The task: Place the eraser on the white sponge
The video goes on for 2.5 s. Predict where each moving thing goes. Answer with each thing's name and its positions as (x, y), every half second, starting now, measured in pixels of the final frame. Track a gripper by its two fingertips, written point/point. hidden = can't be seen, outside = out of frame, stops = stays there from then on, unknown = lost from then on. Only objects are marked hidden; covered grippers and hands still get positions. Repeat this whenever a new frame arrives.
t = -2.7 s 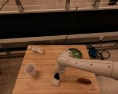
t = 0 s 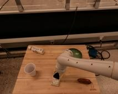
robot's right gripper: (59, 77)/(55, 75) (57, 77)/(55, 76) (60, 79)/(51, 74) (63, 79)/(50, 73) (63, 79)/(51, 73) (64, 78)/(51, 72)

